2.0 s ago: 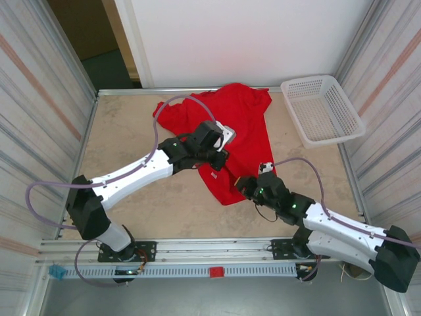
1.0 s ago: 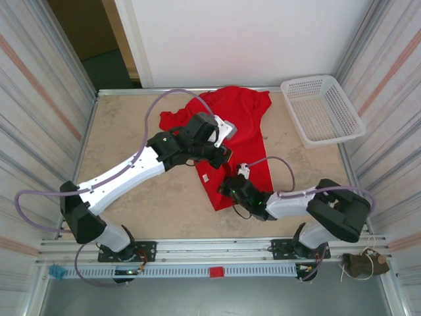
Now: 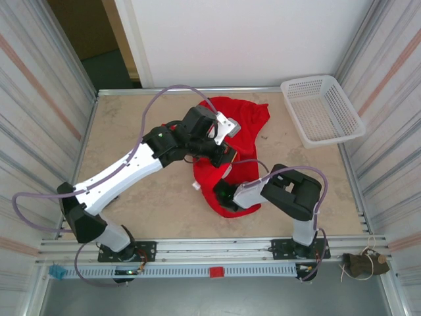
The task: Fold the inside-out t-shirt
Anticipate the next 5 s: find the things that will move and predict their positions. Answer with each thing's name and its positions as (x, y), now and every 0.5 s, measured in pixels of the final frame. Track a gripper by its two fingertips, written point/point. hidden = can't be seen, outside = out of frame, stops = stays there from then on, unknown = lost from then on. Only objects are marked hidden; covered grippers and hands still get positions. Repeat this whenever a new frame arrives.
red t-shirt: (227, 149) (226, 147) (225, 147) (223, 146) (222, 149) (221, 152) (222, 151) (228, 151) (223, 143) stops
robot's left gripper: (236, 155)/(236, 155) (232, 159)/(232, 159) (230, 164)/(230, 164) (229, 154)/(229, 154) (240, 144)/(240, 144) (251, 136)/(251, 136) (254, 137)/(254, 137) (273, 155)/(273, 155) (236, 128)/(236, 128) (217, 132)/(217, 132) (209, 129)/(209, 129)
robot's right gripper: (201, 166)/(201, 166) (215, 155)/(215, 155) (226, 152)/(226, 152) (219, 144)/(219, 144) (226, 129)/(226, 129) (223, 138)/(226, 144) (223, 130)/(229, 141) (227, 129)/(234, 142) (228, 130)/(238, 140) (223, 125)/(236, 132) (221, 134)/(236, 140)

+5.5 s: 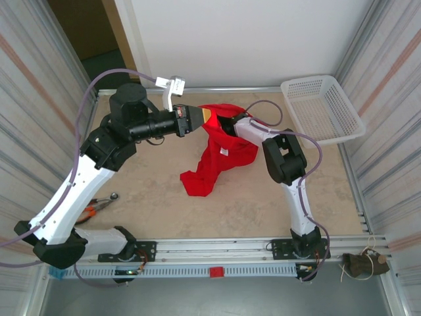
red t-shirt: (222, 144) (220, 145) (216, 141) (217, 134) (221, 134) (223, 140) (228, 135) (226, 127) (228, 109) (228, 108) (218, 123)
robot's left gripper: (210, 114)/(210, 114) (207, 116)/(207, 116) (178, 110)/(178, 110) (168, 111)/(181, 108) (183, 107)/(197, 107) (173, 86)/(185, 81) (208, 131)/(223, 139) (254, 142)/(255, 142) (229, 172)/(238, 181) (198, 94)/(216, 103) (214, 104)/(215, 104)
robot's right gripper: (235, 138)/(247, 146) (238, 141)/(238, 141) (225, 129)/(225, 129) (219, 114)/(219, 114) (212, 87)/(212, 87) (216, 106)/(216, 106) (221, 93)/(221, 93) (219, 86)/(219, 86) (232, 70)/(232, 70) (229, 54)/(229, 54) (223, 70)/(223, 70)

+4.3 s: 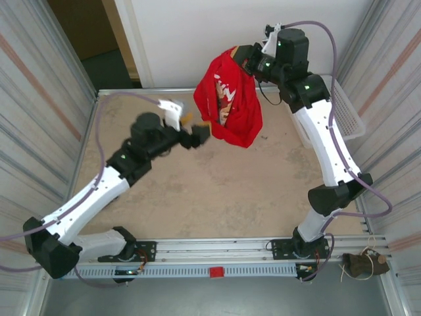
red t-shirt: (230, 99) (226, 121) (195, 117) (196, 116) (206, 118) (222, 120) (230, 125) (216, 131) (211, 131) (209, 126) (202, 131)
robot's left gripper: (194, 117)/(212, 126) (221, 103)/(235, 110) (189, 97)/(189, 97) (174, 96)/(184, 97) (205, 110)/(217, 113) (191, 96)/(195, 97) (210, 100)/(223, 108) (215, 97)/(215, 97) (203, 89)/(204, 89) (196, 87)/(196, 87) (189, 89)/(189, 89)
robot's right gripper: (234, 54)/(234, 54) (220, 68)/(220, 68) (221, 81)/(221, 81) (232, 69)/(232, 69) (237, 66)/(237, 66) (232, 73)/(232, 73) (230, 75)/(230, 75) (224, 87)/(224, 87) (234, 96)/(247, 101) (232, 103)/(232, 103) (230, 107)/(244, 112)

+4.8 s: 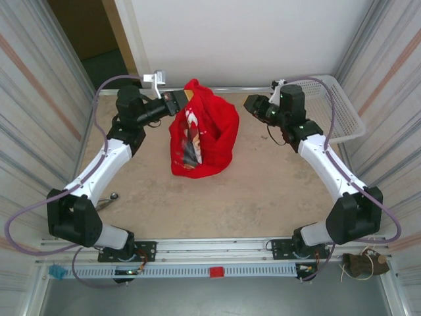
red t-shirt: (203, 132) (201, 129) (203, 129) (224, 142) (232, 150) (231, 149) (225, 146) (208, 147) (208, 148) (207, 150) (211, 157)
robot's left gripper: (191, 93)/(191, 93) (192, 85)/(192, 85) (184, 86)/(184, 86) (173, 99)/(180, 96) (191, 123)/(204, 125) (212, 114)/(212, 114) (202, 99)/(202, 99) (204, 86)/(204, 86) (208, 93)/(208, 93) (195, 85)/(195, 85) (192, 111)/(201, 109)
robot's right gripper: (245, 101)/(249, 104) (208, 102)/(225, 102) (224, 104)/(224, 104) (226, 96)/(226, 96) (225, 96)/(225, 96) (228, 96)/(228, 96) (241, 95)/(246, 100) (220, 128)/(234, 124) (218, 120)/(231, 117) (228, 109)/(228, 109) (226, 109)/(226, 109)

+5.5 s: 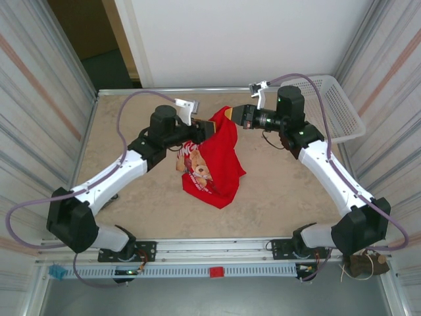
robot's left gripper: (209, 123)/(216, 125) (214, 125)/(221, 128) (219, 128)/(220, 128) (210, 96)/(210, 96) (212, 93)/(212, 93) (207, 96)/(207, 96) (192, 107)/(198, 101) (194, 126)/(205, 124) (204, 125)/(209, 124) (202, 106)/(202, 106) (204, 109)/(204, 109)
robot's right gripper: (227, 112)/(227, 112) (228, 111)/(228, 111) (228, 112)/(228, 112) (230, 121)/(239, 124) (221, 117)/(231, 115) (226, 114)/(226, 114) (226, 115)/(226, 115) (226, 117)/(226, 117) (226, 117)/(226, 117) (239, 119)/(246, 124) (226, 117)/(237, 120)

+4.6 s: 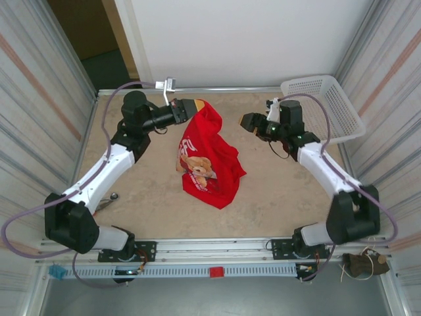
red t-shirt: (209, 160) (210, 160) (212, 161) (213, 163) (214, 164) (213, 163) (213, 160) (212, 157) (215, 161) (218, 164) (220, 166)
robot's left gripper: (203, 105)/(203, 105) (205, 109)/(205, 109) (205, 116)/(205, 116) (193, 124)/(199, 120) (197, 121)/(202, 121) (208, 126)/(212, 126) (211, 108)/(211, 108) (208, 93)/(208, 92) (212, 95)/(212, 95) (197, 94)/(201, 88) (195, 124)/(204, 120)
robot's right gripper: (240, 121)/(248, 126) (218, 123)/(229, 126) (220, 126)/(220, 126) (223, 117)/(223, 117) (221, 123)/(221, 123) (222, 123)/(222, 123) (226, 120)/(233, 123) (228, 127)/(235, 128) (205, 123)/(214, 122) (217, 125)/(217, 125) (223, 123)/(223, 123)

